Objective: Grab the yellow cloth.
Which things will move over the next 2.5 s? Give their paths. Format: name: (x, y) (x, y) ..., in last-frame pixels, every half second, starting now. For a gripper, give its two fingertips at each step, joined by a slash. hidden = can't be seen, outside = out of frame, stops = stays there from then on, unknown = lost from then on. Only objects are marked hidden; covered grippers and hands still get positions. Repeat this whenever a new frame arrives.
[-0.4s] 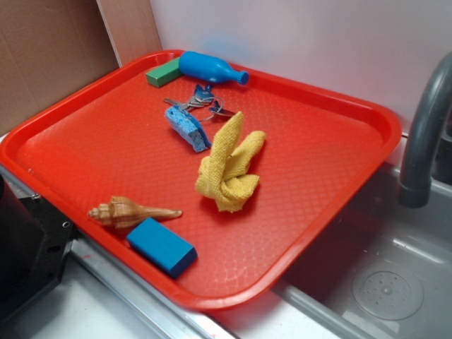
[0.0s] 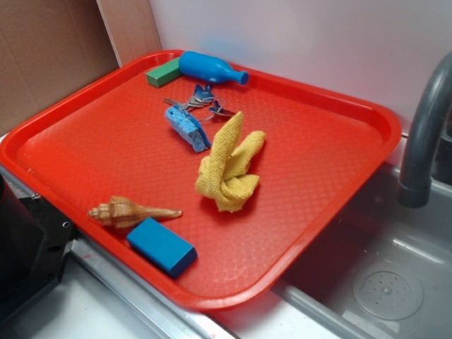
yellow cloth: (228, 168) (221, 165) (214, 161) (206, 157) (119, 85) (34, 14)
robot's right gripper: outside (176, 69)/(204, 107) (240, 155)/(252, 195) (219, 163)/(229, 184) (139, 83)/(150, 92) (33, 12)/(50, 16)

